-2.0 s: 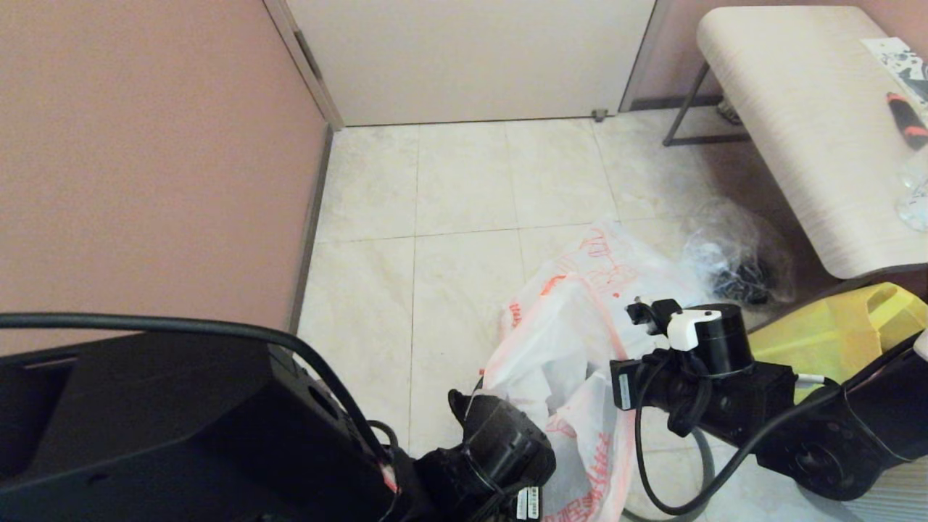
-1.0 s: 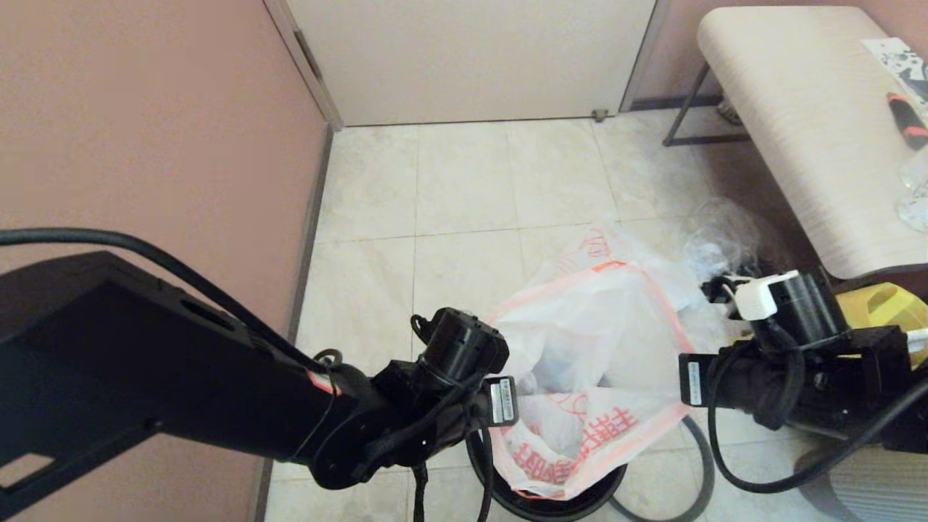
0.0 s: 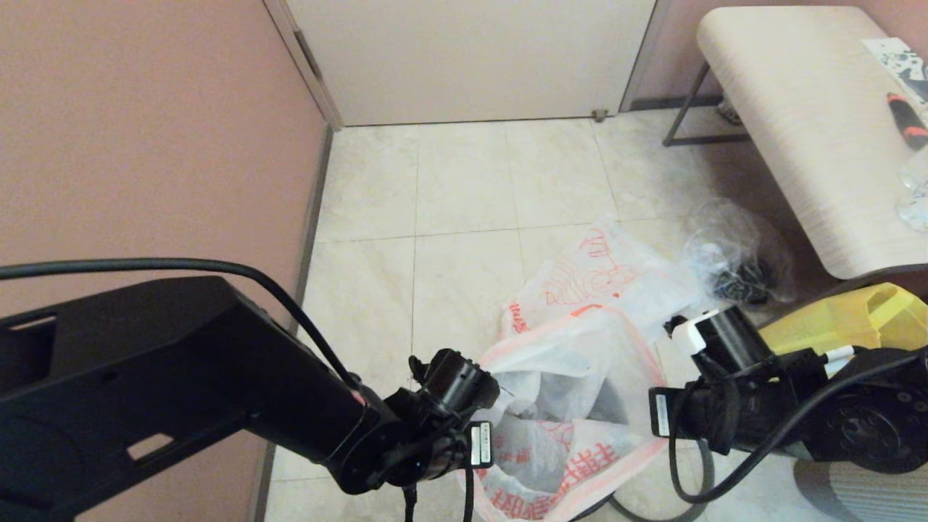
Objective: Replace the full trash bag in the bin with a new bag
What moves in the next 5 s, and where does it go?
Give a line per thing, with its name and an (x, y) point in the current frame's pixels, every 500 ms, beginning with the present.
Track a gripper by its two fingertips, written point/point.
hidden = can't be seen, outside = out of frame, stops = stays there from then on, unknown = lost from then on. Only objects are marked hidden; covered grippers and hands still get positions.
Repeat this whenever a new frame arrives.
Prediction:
white plastic bag with red print: (570, 412) (564, 439) (541, 413) (502, 380) (490, 365) (507, 370) (513, 369) (505, 354) stops
black round trash bin: (548, 438) (546, 425) (529, 378) (501, 342) (495, 338) (505, 345) stops
robot's left gripper: (467, 442)/(469, 442) (460, 472)/(461, 472) (475, 440)/(476, 440) (426, 430)/(427, 430) (412, 378)/(413, 378) (422, 380)/(423, 380) (423, 371)/(424, 371) (417, 358)/(419, 358) (400, 368)/(428, 362) (382, 412)/(437, 403) (423, 404)/(482, 386)
robot's right gripper: (666, 407)/(667, 407) (666, 458)/(667, 458) (616, 411)/(617, 411) (559, 385)/(560, 385) (569, 368)/(570, 368) (602, 378)/(603, 378) (610, 389)/(612, 389) (595, 360)/(596, 360) stops

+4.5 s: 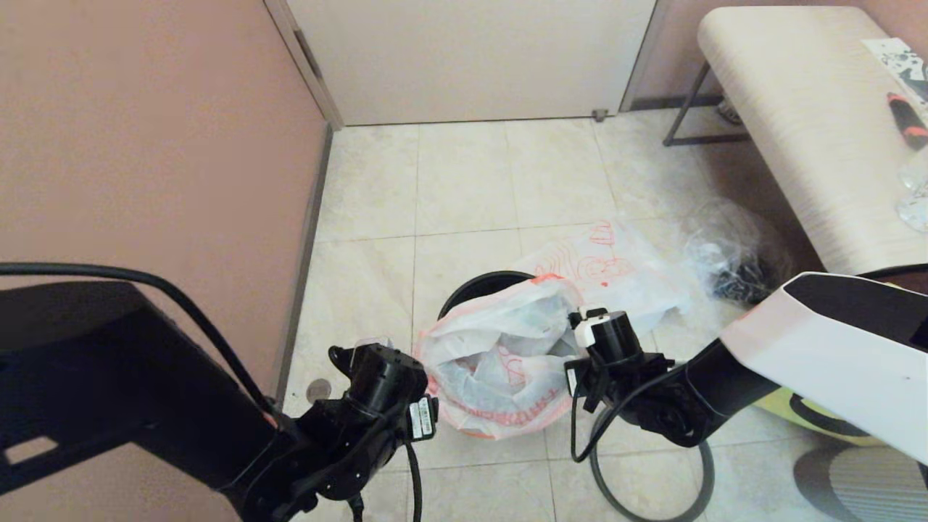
white plastic bag with red print: (499, 358) (503, 358) (507, 358) (506, 360) (502, 358) (472, 361) (473, 405) (474, 405) (477, 393) (478, 389) (475, 378)
black round trash bin: (505, 345) (505, 345) (505, 345) (505, 345) (503, 347) (472, 347) (478, 370) (476, 377) (481, 371) (481, 367) (477, 363)
robot's left gripper: (381, 410)/(434, 402) (420, 404)/(480, 387) (441, 399)/(497, 378) (448, 388)/(477, 376) (459, 389)/(465, 386) (426, 389)/(432, 386) (414, 399)/(419, 396) (407, 404)/(413, 401) (412, 393)/(418, 390) stops
robot's right gripper: (591, 359)/(592, 359) (590, 360)/(592, 360) (590, 361)/(591, 361) (588, 362)/(589, 362) (585, 361)/(586, 361) (543, 365)/(554, 362) (538, 395)/(577, 377) (544, 425)/(599, 400) (542, 423)/(555, 415) (543, 424)/(544, 423) (549, 394)/(550, 393)

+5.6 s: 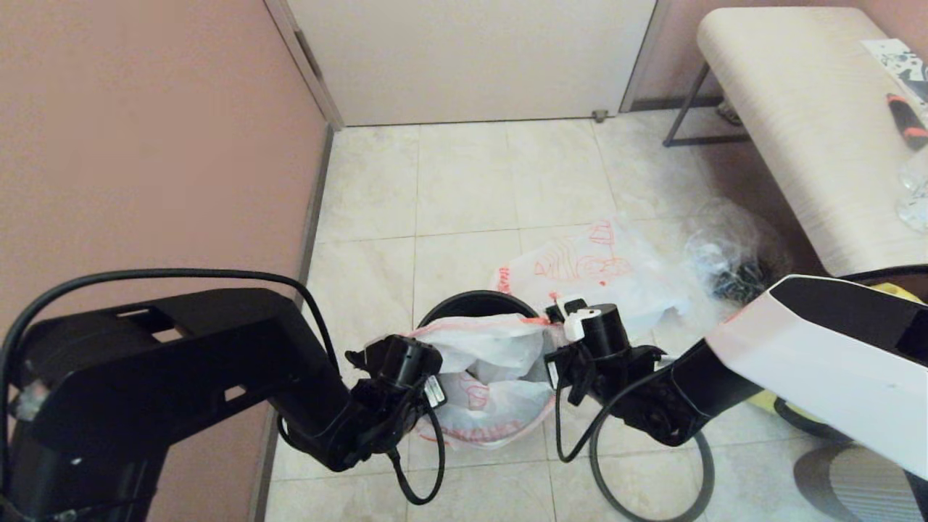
white plastic bag with red print: (483, 380) (496, 391) (507, 391) (512, 399) (515, 406) (515, 410) (512, 412) stops
black round trash bin: (483, 367) (492, 385) (501, 392) (508, 401) (514, 409) (515, 410) (513, 410) (515, 413) (516, 417) stops
robot's left gripper: (419, 398)/(424, 396) (431, 415)/(436, 413) (436, 422)/(442, 421) (439, 427)/(445, 426) (442, 427)/(448, 426) (444, 422)/(449, 421) (443, 418)/(448, 417) (446, 419)/(452, 418) stops
robot's right gripper: (567, 346)/(568, 346) (571, 333)/(573, 333) (568, 318)/(569, 318) (551, 308)/(552, 308) (527, 300)/(528, 299) (508, 303)/(509, 302) (486, 343)/(487, 342) (494, 336)/(495, 336) (494, 319)/(494, 319) (493, 320)/(494, 320) (502, 345)/(503, 345)

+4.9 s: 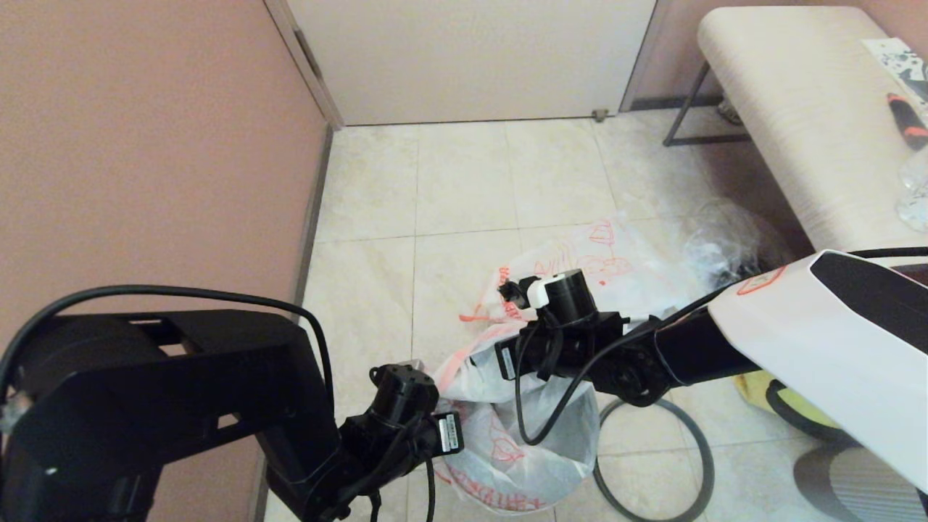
robot's right gripper: (504, 342)/(505, 341) (494, 351)/(495, 350) (476, 334)/(477, 334) (474, 351)/(475, 350) (471, 354)/(471, 353) (467, 335)/(468, 335) (481, 331)/(482, 330) (477, 344)/(478, 344) (473, 352)/(474, 352) (459, 361)/(460, 360) (458, 356)/(459, 356)

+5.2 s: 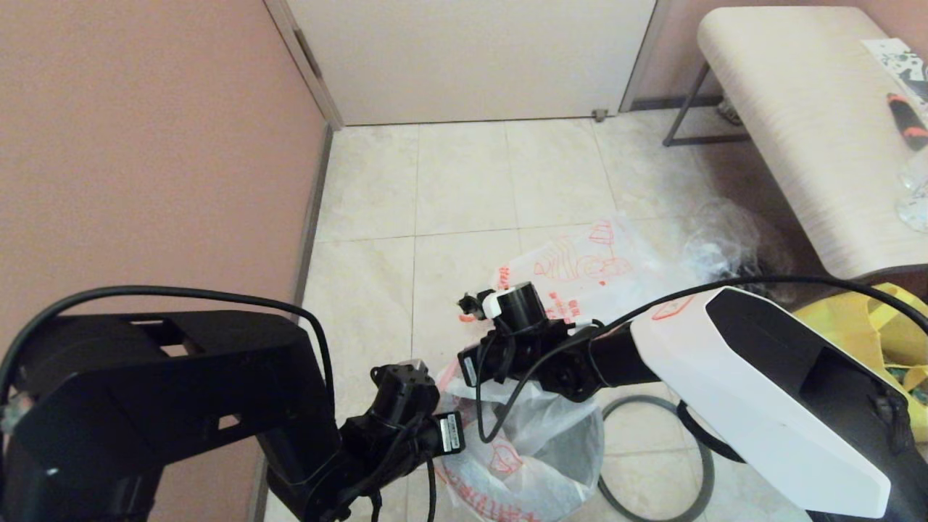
white plastic bag with red print: (521, 434) (517, 425) (513, 416) (510, 410) (511, 410) (512, 411) (514, 413) (515, 416) (514, 417) (513, 421) (513, 426)
black round trash bin: (522, 431) (518, 424) (514, 417) stops
robot's left gripper: (449, 424)/(454, 423) (447, 420)/(453, 420) (433, 410)/(461, 405) (414, 392)/(463, 385) (450, 383)/(458, 382) (448, 355)/(449, 355) (442, 369)/(443, 369) (434, 372)/(435, 372) (403, 366)/(404, 366) (409, 402)/(410, 402) (415, 411)/(416, 411)
robot's right gripper: (469, 351)/(470, 351) (475, 334)/(476, 333) (512, 332)/(513, 332) (547, 338)/(548, 337) (550, 338)/(552, 338) (558, 335)/(559, 335) (557, 341)/(558, 341) (539, 345)/(540, 344) (522, 366)/(523, 365) (513, 393)/(513, 392) (514, 396)/(515, 396)

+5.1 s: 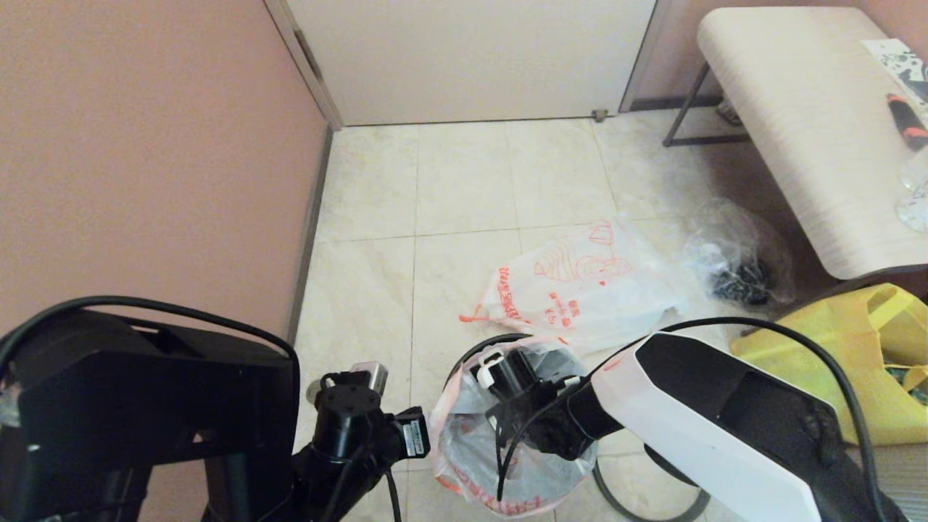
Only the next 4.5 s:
white plastic bag with red print: (513, 426) (515, 429) (512, 426) (510, 423) (508, 418) (514, 427) (519, 434) (527, 444) (537, 454) (539, 449)
black round trash bin: (515, 416) (515, 419) (515, 419) (512, 418) (510, 416) (517, 425) (522, 431) (530, 442) (541, 454) (541, 452)
robot's left gripper: (416, 412)/(417, 412) (418, 416)/(419, 416) (412, 409)/(413, 409) (412, 408)/(413, 408) (412, 407)/(413, 407) (413, 408)/(414, 408) (416, 409)/(417, 409) (431, 425)/(432, 425) (447, 444)/(448, 444) (465, 450)/(466, 450)
robot's right gripper: (514, 396)/(515, 396) (496, 365)/(497, 365) (480, 349)/(481, 348) (483, 340)/(484, 340) (485, 325)/(486, 325) (488, 308)/(489, 308) (487, 334)/(488, 333) (488, 348)/(489, 347) (510, 378)/(511, 377) (525, 382)/(526, 381)

